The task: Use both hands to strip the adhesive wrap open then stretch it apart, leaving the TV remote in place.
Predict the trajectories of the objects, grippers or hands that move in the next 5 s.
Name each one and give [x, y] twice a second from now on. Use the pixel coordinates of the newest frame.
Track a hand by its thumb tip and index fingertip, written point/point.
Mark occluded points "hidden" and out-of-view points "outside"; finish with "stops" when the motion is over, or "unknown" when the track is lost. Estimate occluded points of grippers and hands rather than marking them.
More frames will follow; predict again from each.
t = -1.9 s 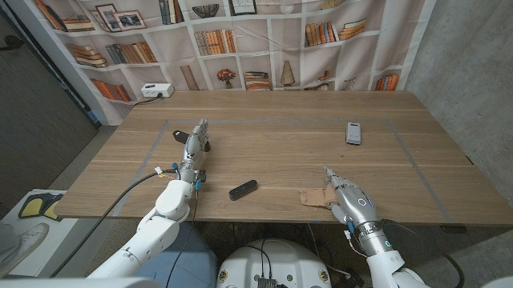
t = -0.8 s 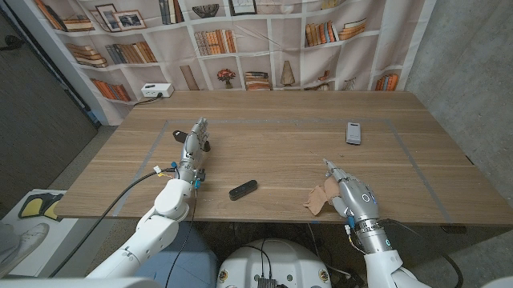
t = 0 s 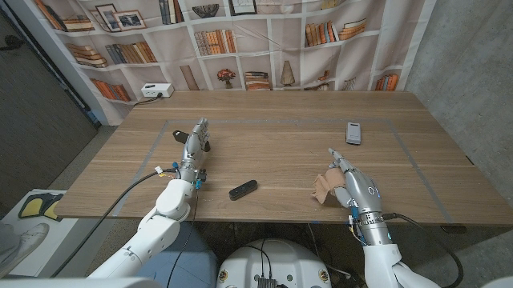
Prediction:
tan adhesive wrap roll: [329, 184] [330, 175] [331, 168] [328, 160] [326, 152] [326, 143] [326, 138] [327, 132] [328, 126] [320, 120] [312, 116]
left robot hand: [208, 134]/[204, 118] [209, 134]/[205, 118] [211, 133]/[207, 118] [212, 132]/[208, 118] [213, 132]/[209, 117] [214, 131]/[211, 116] [217, 127]/[216, 113] [223, 123]/[225, 111] [228, 118]/[235, 110] [230, 118]/[241, 110] [233, 116]/[245, 109]
right robot hand: [334, 188]/[330, 166] [335, 181]/[331, 158] [336, 173]/[332, 149] [335, 165]/[331, 141] [335, 157]/[330, 134] [335, 151]/[332, 129] [335, 147]/[334, 125] [335, 142]/[336, 119] [336, 137]/[337, 114] [328, 131]/[328, 106] [321, 125]/[319, 100]

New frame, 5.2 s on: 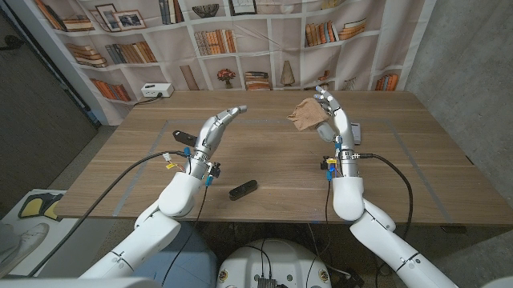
tan adhesive wrap roll: [309, 114] [302, 110] [296, 106] [291, 104] [287, 102] [284, 102] [283, 102] [282, 104] [280, 105] [279, 108] [279, 110]
left robot hand: [234, 115]/[245, 108] [237, 115]/[249, 107] [239, 116]/[252, 107] [241, 117]/[254, 109] [248, 119]/[259, 110] [254, 119]/[263, 111] [259, 117]/[265, 109] [264, 115]/[265, 109] stops
right robot hand: [317, 123]/[316, 98] [312, 119]/[310, 94] [306, 116]/[304, 90] [301, 113]/[300, 88] [298, 112]/[296, 87] [295, 111]/[293, 86] [292, 112]/[290, 86] [291, 112]/[288, 88] [289, 114]/[287, 89] [288, 116]/[287, 92] [286, 118]/[287, 94]

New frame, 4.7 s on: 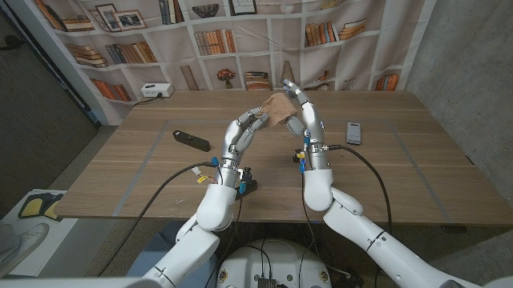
left robot hand: [267, 116]/[262, 109] [267, 116]/[264, 111] [266, 117]/[264, 111] [266, 117]/[265, 112] [265, 118]/[265, 112] [260, 117]/[259, 111] [249, 118]/[248, 113] [238, 120]/[237, 115] [230, 123]/[229, 117] [222, 125]/[222, 119] [205, 131]/[206, 123]
right robot hand: [287, 117]/[287, 93] [286, 119]/[288, 94] [289, 118]/[290, 94] [291, 118]/[293, 93] [294, 117]/[295, 93] [299, 115]/[298, 91] [307, 116]/[306, 91] [314, 115]/[313, 90] [318, 113]/[318, 88] [320, 111]/[322, 85] [323, 111]/[325, 82]

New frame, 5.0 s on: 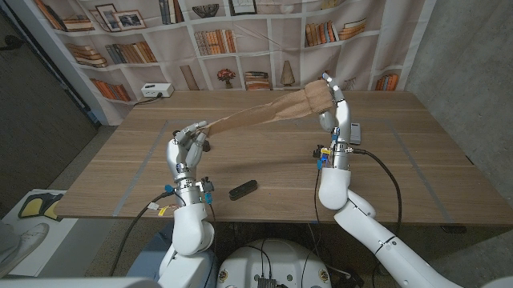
tan adhesive wrap roll: [284, 107] [277, 108] [273, 110] [270, 113] [268, 115] [269, 115] [270, 114] [265, 118] [260, 122] [254, 124] [245, 125]
left robot hand: [205, 131]/[206, 123] [193, 133]/[192, 126] [182, 137]/[181, 130] [170, 141]/[169, 134] [161, 144]/[160, 137] [157, 146]/[155, 139] [147, 149]/[145, 142] [136, 153]/[135, 145] [116, 158]/[114, 151] [97, 159]/[95, 151] [74, 155]/[72, 147]
right robot hand: [323, 111]/[325, 82] [324, 113]/[325, 82] [326, 115]/[327, 83] [328, 117]/[329, 85] [330, 119]/[331, 86] [333, 119]/[334, 86] [342, 118]/[345, 85] [348, 119]/[349, 86] [353, 119]/[353, 87] [358, 120]/[357, 87] [359, 120]/[358, 87]

